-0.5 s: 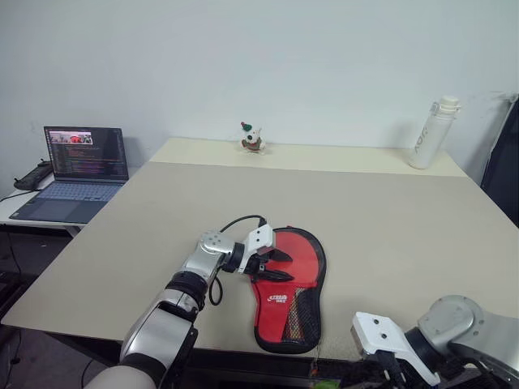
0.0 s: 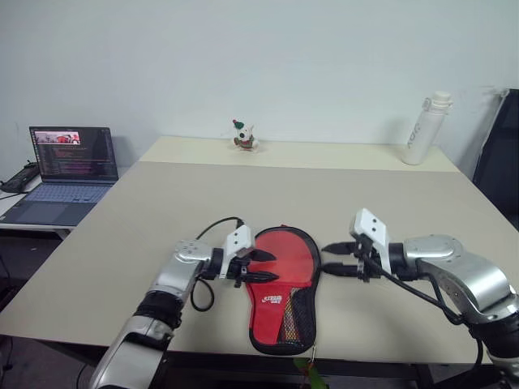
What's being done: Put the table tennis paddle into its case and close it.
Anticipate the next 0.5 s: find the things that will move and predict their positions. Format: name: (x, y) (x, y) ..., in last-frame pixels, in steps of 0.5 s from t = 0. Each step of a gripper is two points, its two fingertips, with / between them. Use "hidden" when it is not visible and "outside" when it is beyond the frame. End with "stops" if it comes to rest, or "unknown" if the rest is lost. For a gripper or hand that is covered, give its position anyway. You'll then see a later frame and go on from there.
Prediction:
left gripper: (277, 259)/(279, 277) (230, 252)/(241, 267)
right gripper: (321, 250)/(319, 267) (338, 229)/(332, 241)

